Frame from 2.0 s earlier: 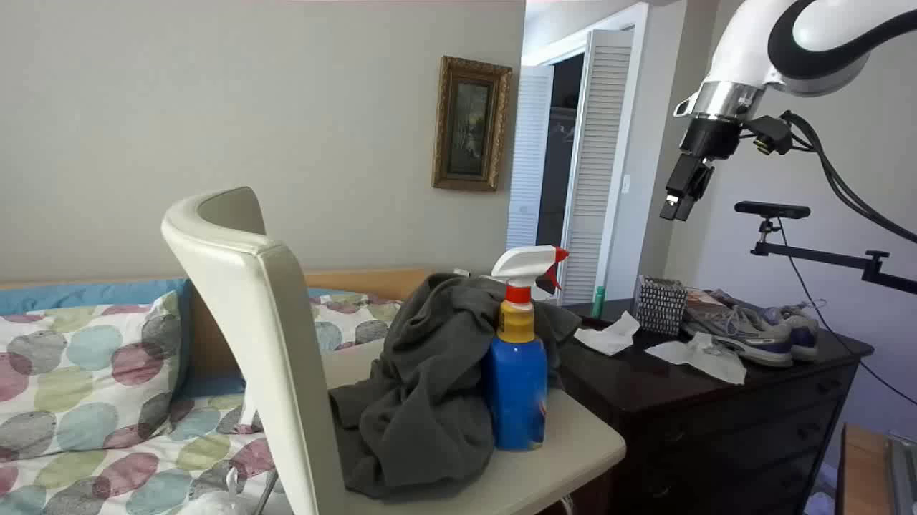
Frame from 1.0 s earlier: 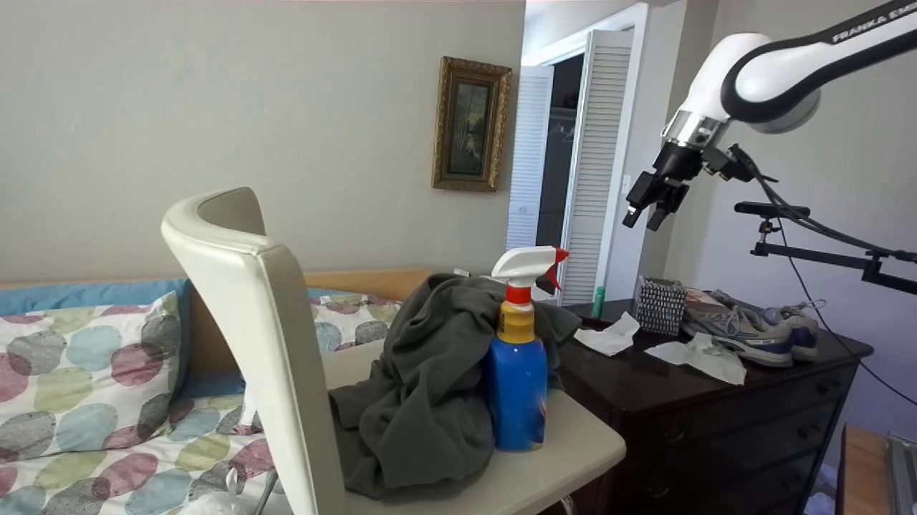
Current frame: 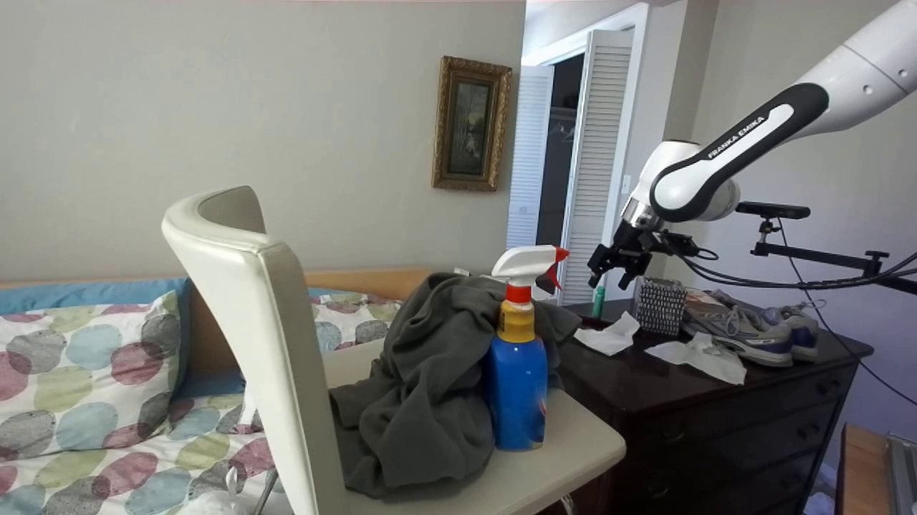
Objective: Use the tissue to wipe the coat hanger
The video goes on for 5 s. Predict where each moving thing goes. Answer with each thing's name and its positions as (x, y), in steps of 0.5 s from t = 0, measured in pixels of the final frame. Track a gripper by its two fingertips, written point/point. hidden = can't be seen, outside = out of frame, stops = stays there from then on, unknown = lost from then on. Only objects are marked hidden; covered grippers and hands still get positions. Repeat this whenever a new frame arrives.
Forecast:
white tissue: (608, 336) (608, 336) (608, 336) (607, 336) (605, 338) (602, 335) (593, 317) (580, 281) (577, 280) (569, 282) (556, 289)
gripper: (620, 287)/(593, 286) (624, 298)/(595, 298) (628, 308)/(598, 307) (623, 328)/(593, 327) (611, 335)/(589, 335) (602, 342)/(596, 342) (593, 323)/(592, 323) (582, 285)/(581, 285) (581, 286)/(580, 286) (569, 287)/(568, 287) (558, 296)/(557, 296)

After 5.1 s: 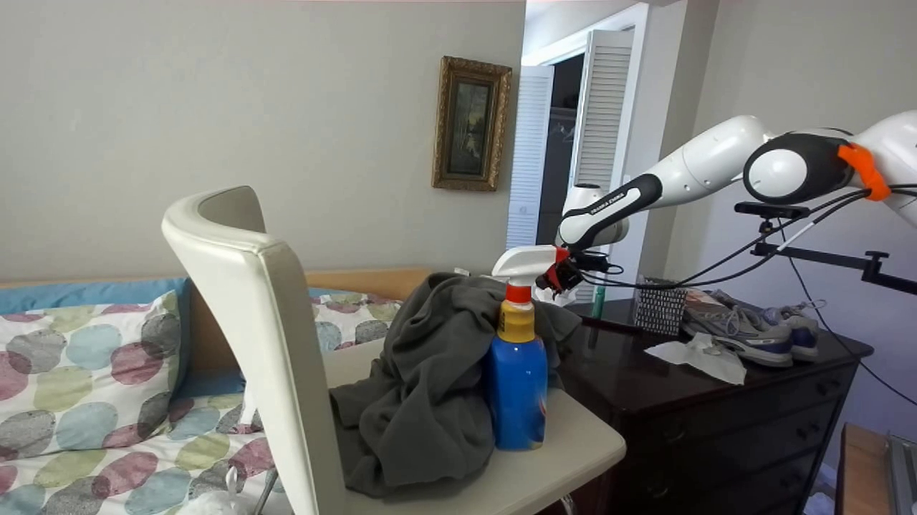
white tissue: (553, 290) (555, 296) (555, 296) (558, 298) (563, 299) (570, 300) (560, 292) (558, 294) (556, 296) (559, 296) (570, 300)
gripper: (557, 299)/(556, 299) (560, 308)/(559, 308) (562, 309)/(561, 309) (566, 309)/(565, 309) (567, 310)/(566, 310) (576, 314)/(575, 314) (562, 296)/(561, 296) (554, 292)/(553, 292) (559, 306)/(558, 306) (562, 309)/(561, 309) (572, 311)/(571, 311)

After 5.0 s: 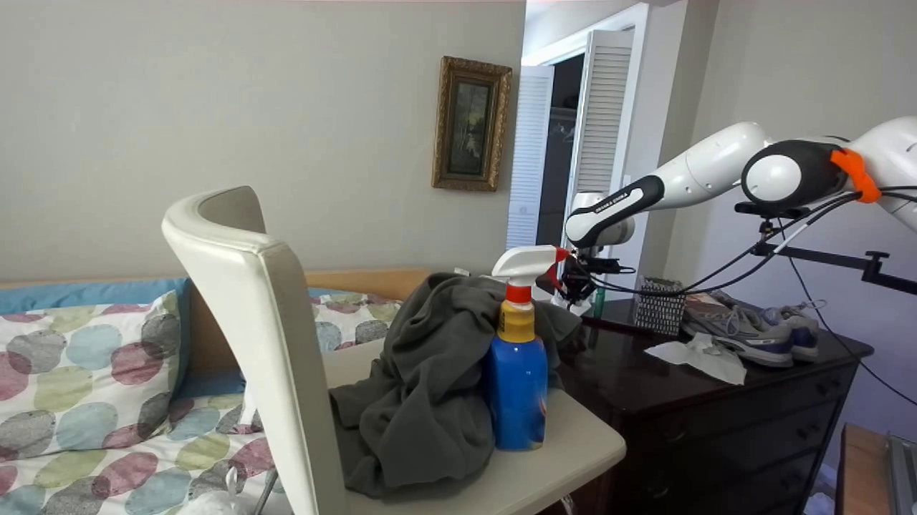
white tissue: (570, 300) (573, 302) (581, 305) (589, 308) (602, 312) (613, 314) (614, 314) (605, 312) stops
gripper: (572, 311)/(571, 311) (574, 312)/(573, 312) (576, 312)/(576, 312) (589, 316)/(588, 316) (604, 319)/(603, 319) (618, 320)/(617, 320) (617, 320)/(617, 320) (609, 319)/(609, 319) (599, 317)/(598, 317) (597, 316)/(596, 316) (608, 320)/(608, 320)

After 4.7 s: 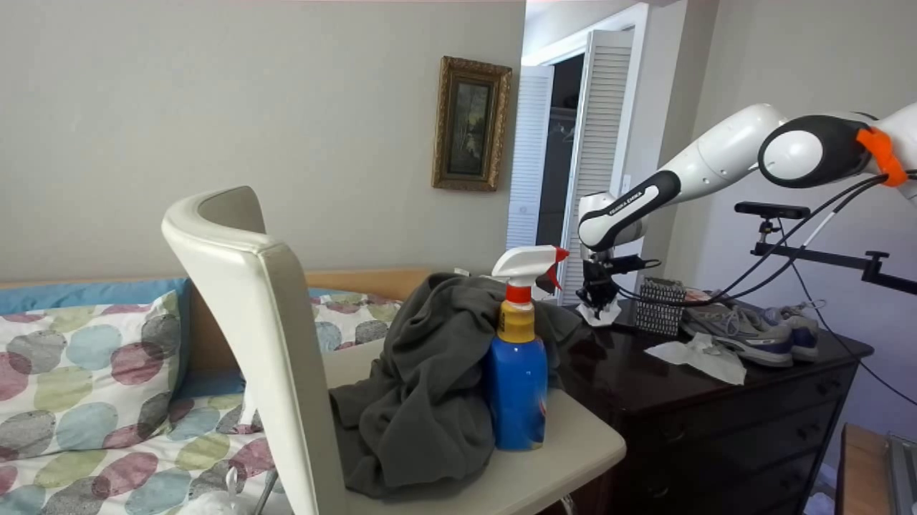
white tissue: (599, 312) (600, 312) (601, 312) (601, 312) (596, 311) (592, 309) (584, 306) (573, 302) (563, 298) (554, 298) (546, 299)
gripper: (600, 317)/(600, 318) (609, 320)/(609, 320) (608, 320)/(607, 320) (603, 319)/(602, 319) (597, 318)/(596, 318) (594, 316)/(594, 316) (587, 312)/(586, 312) (576, 308)/(575, 308) (567, 307)/(566, 307) (557, 309)/(557, 309) (546, 310)/(545, 310)

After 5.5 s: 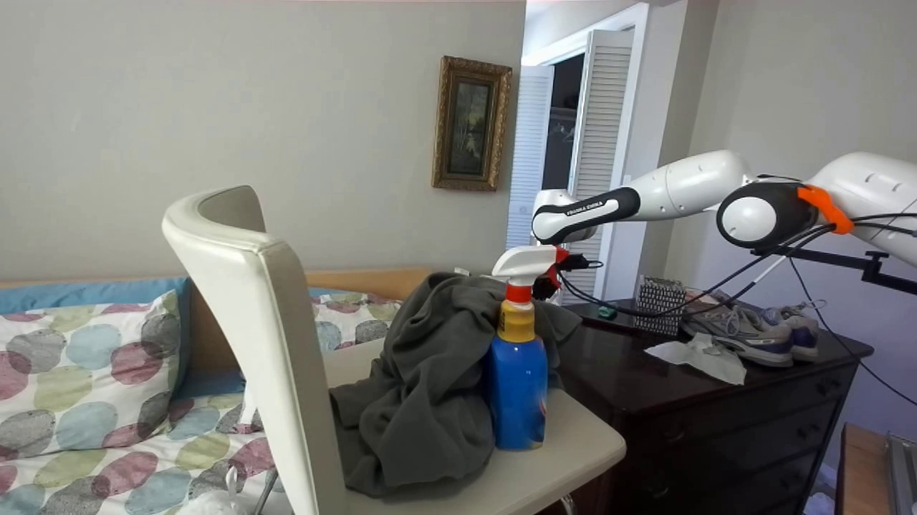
white tissue: (537, 299) (535, 300) (536, 300) (538, 303) (565, 309) (611, 316) (646, 323) (668, 333) (679, 339) stops
gripper: (539, 312)/(538, 312) (531, 316)/(531, 316) (524, 319)/(523, 319) (521, 314)/(521, 314) (557, 317)/(557, 317) (628, 322)/(628, 322) (639, 322)/(638, 322) (652, 333)/(652, 333) (699, 337)/(699, 337) (710, 343)/(710, 343) (702, 347)/(701, 349)

